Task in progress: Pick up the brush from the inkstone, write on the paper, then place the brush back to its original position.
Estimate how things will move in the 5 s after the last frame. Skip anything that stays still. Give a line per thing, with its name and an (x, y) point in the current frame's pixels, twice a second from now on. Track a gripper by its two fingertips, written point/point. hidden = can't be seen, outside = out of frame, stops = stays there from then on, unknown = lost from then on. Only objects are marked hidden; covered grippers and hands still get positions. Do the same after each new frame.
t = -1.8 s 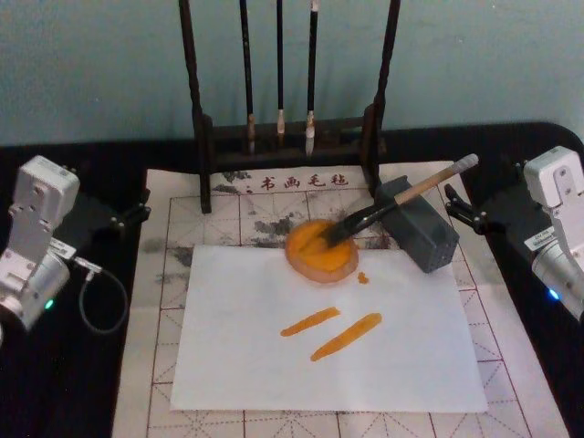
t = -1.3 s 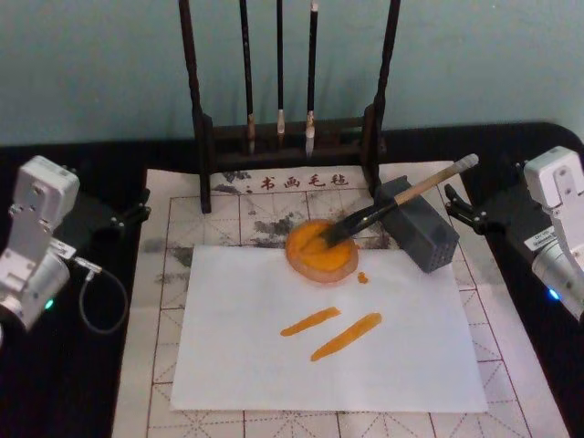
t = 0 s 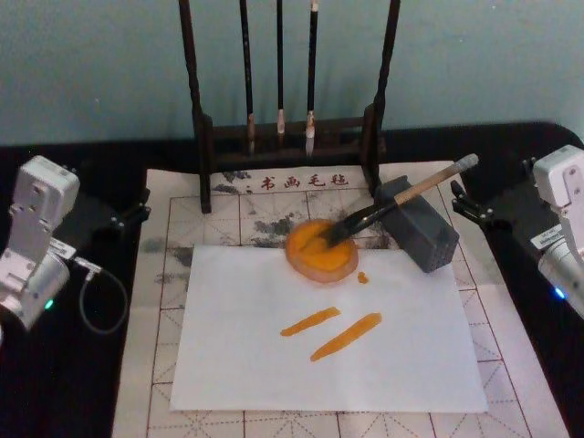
robot's right gripper: (456, 182)/(510, 153) (459, 183)/(512, 160) (457, 175)/(504, 165) (454, 174)/(492, 177) (444, 163)/(469, 178) (448, 156)/(462, 181) (444, 150)/(455, 178) stops

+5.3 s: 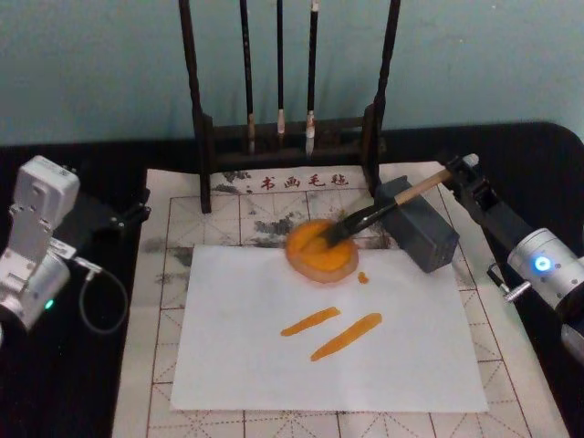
large calligraphy brush with wooden handle: (387, 206) (387, 206) (387, 205) (388, 198) (390, 190) (391, 183) (385, 203) (378, 223) (369, 240) (364, 252) (360, 257)
robot's right gripper: (442, 152)/(450, 176) (445, 160)/(448, 170) (447, 163)/(449, 169) (447, 163)/(449, 169) (457, 154)/(457, 160) (462, 141)/(462, 148) (457, 152)/(457, 158) (442, 174)/(443, 179) (430, 187)/(431, 192) (422, 195)/(424, 199) (416, 200)/(419, 203)

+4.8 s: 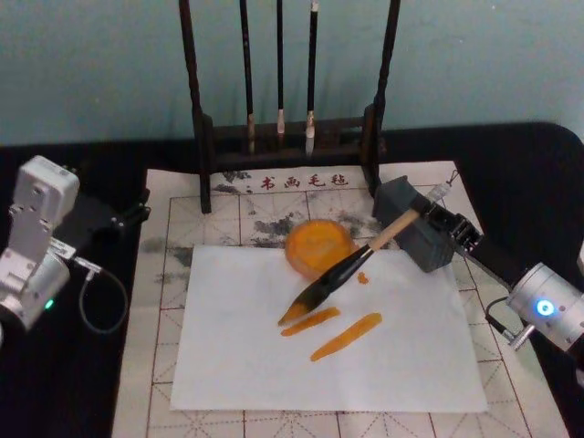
large calligraphy brush with wooden handle: (361, 255) (361, 259) (371, 255) (383, 251) (391, 249) (392, 237) (390, 234) (387, 233) (389, 215) (391, 203) (394, 199)
robot's right gripper: (418, 198)/(420, 202) (416, 203)/(418, 206) (428, 199)/(431, 203) (444, 197)/(446, 201) (451, 195)/(454, 199) (456, 185)/(457, 190) (452, 182)/(453, 187) (450, 180)/(451, 185) (451, 166)/(453, 170) (454, 156)/(456, 161) (455, 155)/(457, 160)

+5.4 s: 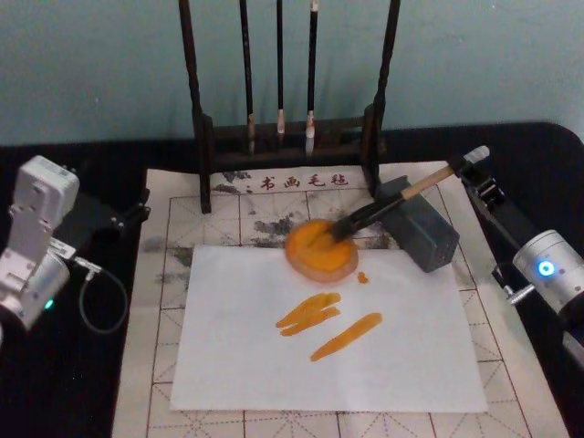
robot's right gripper: (456, 157)/(459, 162) (454, 159)/(457, 164) (453, 164)/(456, 169) (453, 167)/(456, 172) (453, 167)/(456, 172) (453, 167)/(455, 173) (449, 159)/(457, 177) (447, 155)/(460, 182) (455, 155)/(471, 180) (467, 184)/(500, 190) (471, 212)/(512, 212)

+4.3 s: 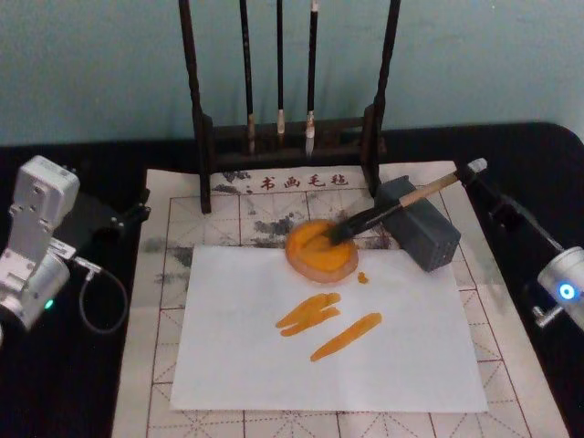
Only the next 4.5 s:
robot's right gripper: (464, 168)/(491, 182) (467, 208)/(506, 208) (473, 211)/(513, 211) stops

